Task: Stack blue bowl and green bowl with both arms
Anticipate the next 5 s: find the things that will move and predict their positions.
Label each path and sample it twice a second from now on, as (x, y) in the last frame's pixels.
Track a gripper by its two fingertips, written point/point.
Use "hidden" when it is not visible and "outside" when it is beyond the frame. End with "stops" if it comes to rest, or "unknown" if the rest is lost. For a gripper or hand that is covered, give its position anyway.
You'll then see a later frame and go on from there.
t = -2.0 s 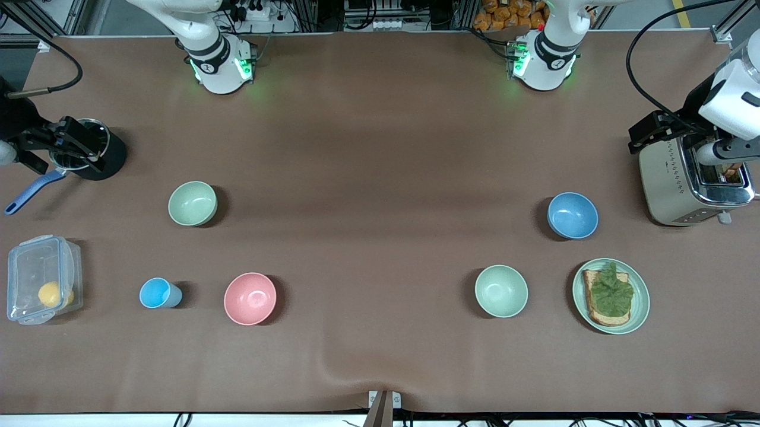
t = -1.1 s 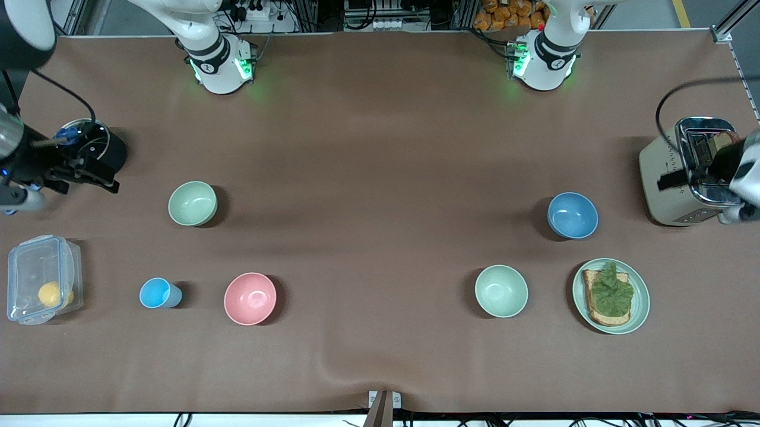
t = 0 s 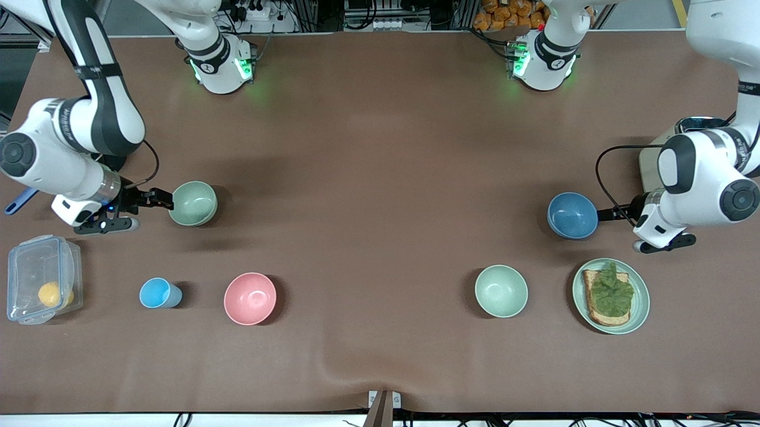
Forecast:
green bowl: (192, 204) (192, 204) (195, 204) (207, 204) (234, 203) (310, 198) (364, 198) (384, 196) (386, 199) stops
blue bowl: (572, 216) (572, 216) (572, 216) (572, 216) (573, 218) (578, 224) (582, 227) (568, 225) (539, 222) (511, 219) (482, 216)
robot's left gripper: (600, 215)/(632, 209) (594, 216)/(619, 211) (590, 215)/(614, 211) (589, 215)/(608, 211) (594, 214)/(596, 213) (597, 219)/(598, 218) (607, 222)/(608, 222) (588, 219)/(590, 219) (562, 216)/(563, 216) (535, 212)/(537, 211) (500, 206)/(502, 205)
robot's right gripper: (137, 211)/(170, 207) (145, 211)/(173, 206) (164, 214)/(180, 211) (176, 207)/(178, 207) (215, 203)/(217, 203) (293, 190)/(294, 191) (350, 189)/(351, 190) (366, 186)/(367, 187) (369, 191)/(370, 191) (359, 193)/(372, 204) (330, 189)/(347, 214)

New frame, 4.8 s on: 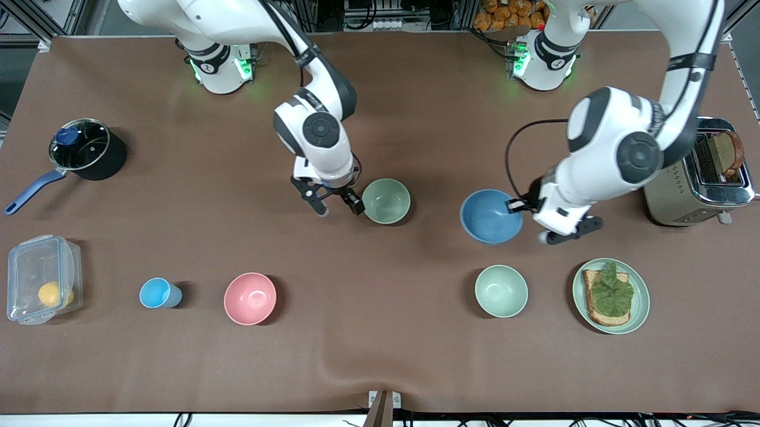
blue bowl: (492, 217) (460, 214) (431, 215) (415, 209) (399, 204) (390, 201) stops
robot's left gripper: (514, 208)/(516, 208) (484, 205)/(486, 205) (451, 204)/(453, 203) (423, 201)/(425, 200) (415, 194)/(416, 193) (409, 189)/(411, 189) (403, 191)/(404, 190) (403, 190)/(405, 189) (393, 197)/(411, 186) (408, 197)/(435, 179) (478, 201)/(509, 181)
robot's right gripper: (335, 188)/(355, 211) (333, 198)/(344, 226) (348, 204)/(355, 233) (358, 203)/(364, 231) (357, 204)/(363, 232) (357, 204)/(362, 232) (356, 203)/(362, 231) (355, 204)/(361, 232) (355, 203)/(361, 231) (314, 193)/(327, 220) (234, 178)/(257, 205)

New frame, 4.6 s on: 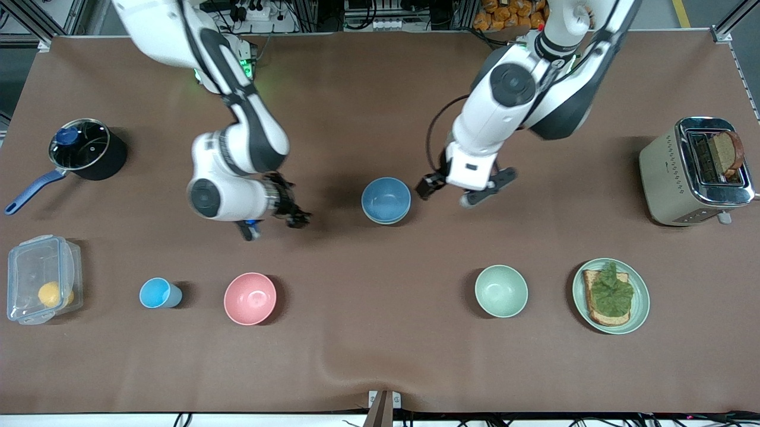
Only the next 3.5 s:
robot's left gripper: (423, 197)/(452, 180) (497, 201)/(529, 182) (568, 207)/(605, 190) (617, 193)/(661, 184) (653, 167)/(702, 163) (647, 158)/(696, 155) (642, 154)/(691, 152) (642, 154)/(690, 150)
robot's right gripper: (293, 187)/(309, 214) (219, 179)/(246, 204) (111, 184)/(145, 198) (36, 167)/(79, 178) (30, 164)/(75, 174) (28, 166)/(73, 176) (35, 170)/(79, 178) (38, 170)/(82, 177)

